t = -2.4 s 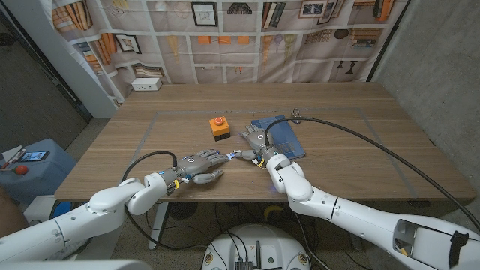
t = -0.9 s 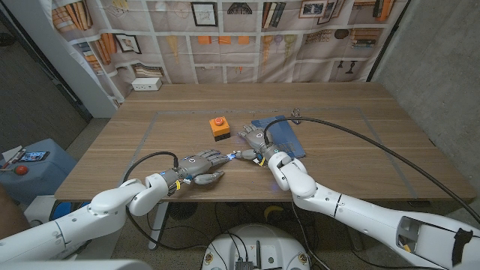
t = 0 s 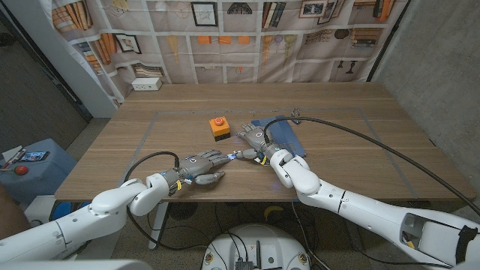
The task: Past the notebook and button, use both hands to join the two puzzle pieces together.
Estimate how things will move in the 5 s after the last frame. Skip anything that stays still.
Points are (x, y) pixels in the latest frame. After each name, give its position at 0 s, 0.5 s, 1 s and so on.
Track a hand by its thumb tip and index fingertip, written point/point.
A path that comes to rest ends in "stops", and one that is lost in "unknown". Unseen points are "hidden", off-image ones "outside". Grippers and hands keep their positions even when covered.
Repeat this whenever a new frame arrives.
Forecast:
robot's right hand: (235, 147) (235, 148) (236, 148) (236, 147) (237, 146) (237, 146) (237, 145) (237, 144) (236, 144) (236, 140) (237, 137)

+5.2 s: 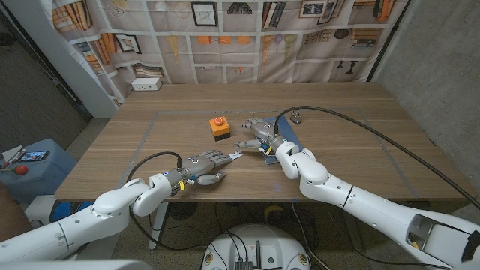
right robot hand: (234, 145)/(241, 126) (233, 143)/(243, 124) (234, 144)/(245, 123) (234, 145)/(248, 122) (235, 148)/(249, 122) (237, 151)/(249, 124) (239, 154)/(250, 126) stops

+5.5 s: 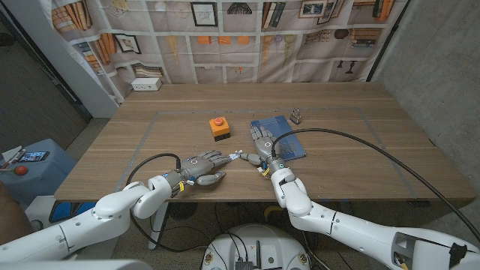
robot's right hand: (244, 143) (245, 142) (244, 140) (243, 136) (240, 134) (238, 134) (238, 137) (240, 138) (240, 140) stops

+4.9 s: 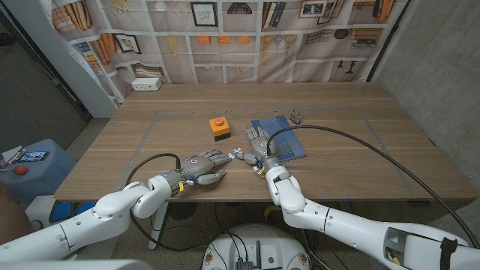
left robot hand: (225, 173)/(231, 159) (225, 173)/(230, 159) (224, 173)/(229, 159) (224, 170)/(229, 157) (225, 167)/(230, 155) (225, 163)/(229, 150) (223, 157)/(226, 144) (220, 150)/(224, 136) (218, 140)/(221, 126) (217, 129)/(217, 116) (211, 119)/(210, 109)
right robot hand: (235, 155)/(247, 128) (235, 155)/(247, 129) (234, 155)/(247, 129) (236, 154)/(248, 127) (234, 152)/(248, 126) (231, 147)/(248, 122) (232, 141)/(249, 117) (235, 134)/(253, 112) (240, 127)/(258, 107) (249, 120)/(265, 102) (260, 112)/(274, 98)

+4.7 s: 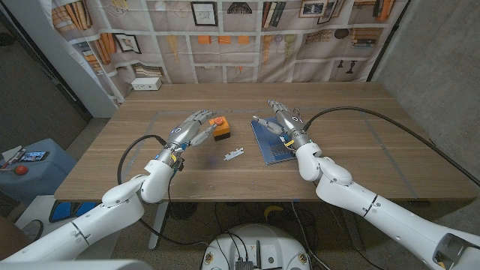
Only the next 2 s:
left robot hand: (216, 124)/(215, 113) (208, 116)/(206, 106) (200, 110)/(198, 103) (191, 108)/(189, 102) (186, 107)/(185, 102)
right robot hand: (253, 117)/(268, 100) (265, 108)/(279, 96) (277, 101)/(288, 94) (289, 97)/(297, 93) (304, 95)/(305, 92)

